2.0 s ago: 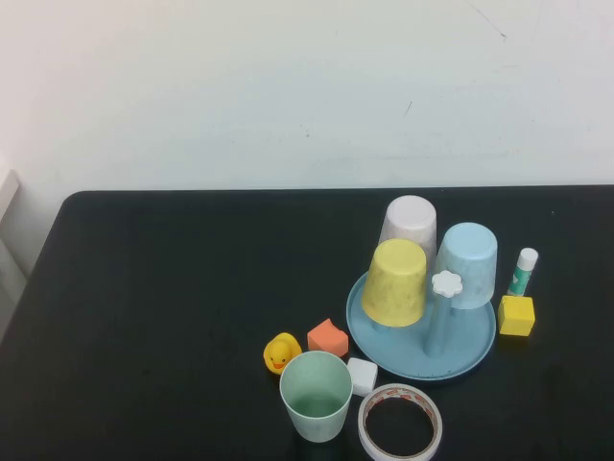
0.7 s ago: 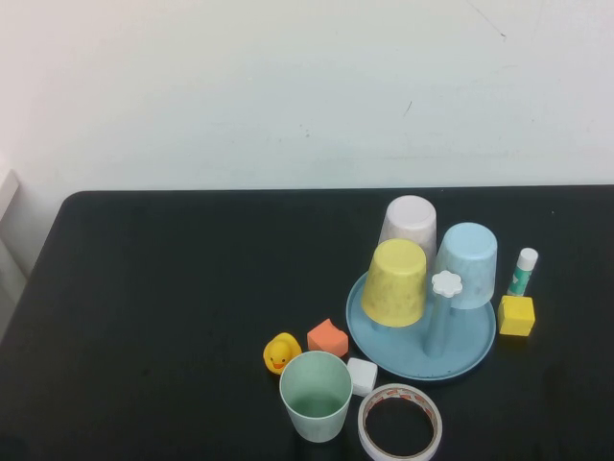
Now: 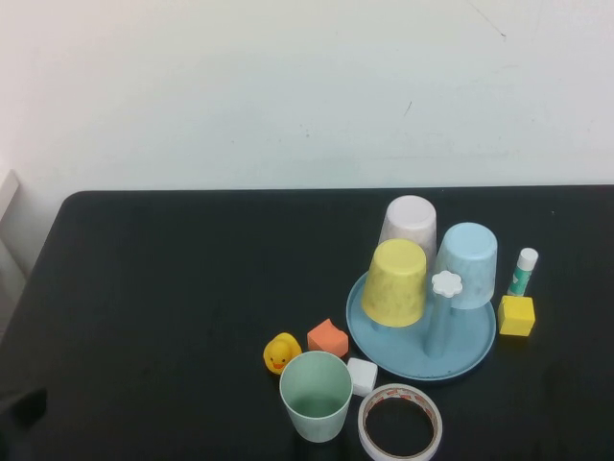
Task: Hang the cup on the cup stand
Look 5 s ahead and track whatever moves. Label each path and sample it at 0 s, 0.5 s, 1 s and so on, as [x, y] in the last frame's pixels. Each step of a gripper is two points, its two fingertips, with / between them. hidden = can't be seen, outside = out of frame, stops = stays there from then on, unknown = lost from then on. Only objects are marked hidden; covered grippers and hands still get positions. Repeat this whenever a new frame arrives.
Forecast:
green plastic cup: [316, 396] [316, 396] [316, 396] [316, 396] [309, 380] [274, 345] [222, 282] [211, 209] [238, 198] [256, 192] [259, 195]
robot's left gripper: [44, 397]/[44, 397] [156, 334]/[156, 334] [266, 351]/[277, 361] [297, 373]/[332, 395] [316, 390]/[320, 392] [276, 322]/[277, 322] [200, 286]/[201, 287] [177, 166]/[178, 166] [210, 170]/[211, 171] [229, 171]/[230, 172] [233, 173]/[233, 174]
robot's right gripper: outside outside outside outside outside outside outside outside [545, 396]/[547, 377] [416, 195]/[428, 244] [299, 147]/[323, 207]

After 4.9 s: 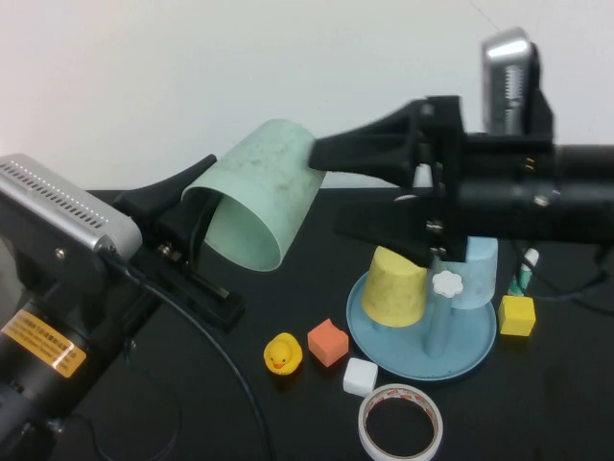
green plastic cup: [258, 194] [260, 198] [262, 200] [307, 158] [412, 180] [487, 203] [468, 246] [450, 260] [445, 286] [445, 316] [445, 316]
robot's left gripper: [232, 173]/[233, 173] [233, 174]/[234, 174] [236, 176]/[237, 177] [231, 190]/[274, 221] [153, 241]/[172, 255] [60, 362]/[60, 363] [61, 363]/[61, 363] [61, 363]/[61, 363] [58, 371]/[58, 371] [39, 414]/[40, 414] outside
robot's right gripper: [313, 154]/[336, 213] [251, 130]/[279, 191] [239, 136]/[268, 191] [257, 125]/[289, 166] [377, 113]/[403, 96] [444, 197]/[485, 153] [431, 244]/[467, 204] [416, 262]/[446, 220] [411, 282]/[438, 243] [426, 276]/[463, 237] [437, 206]/[439, 204]

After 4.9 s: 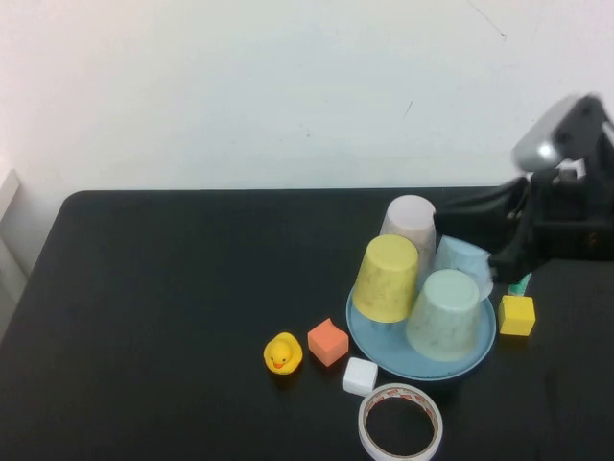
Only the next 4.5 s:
robot's right gripper: [436, 224]/[441, 219] [549, 203]/[549, 203] outside outside outside outside outside stops

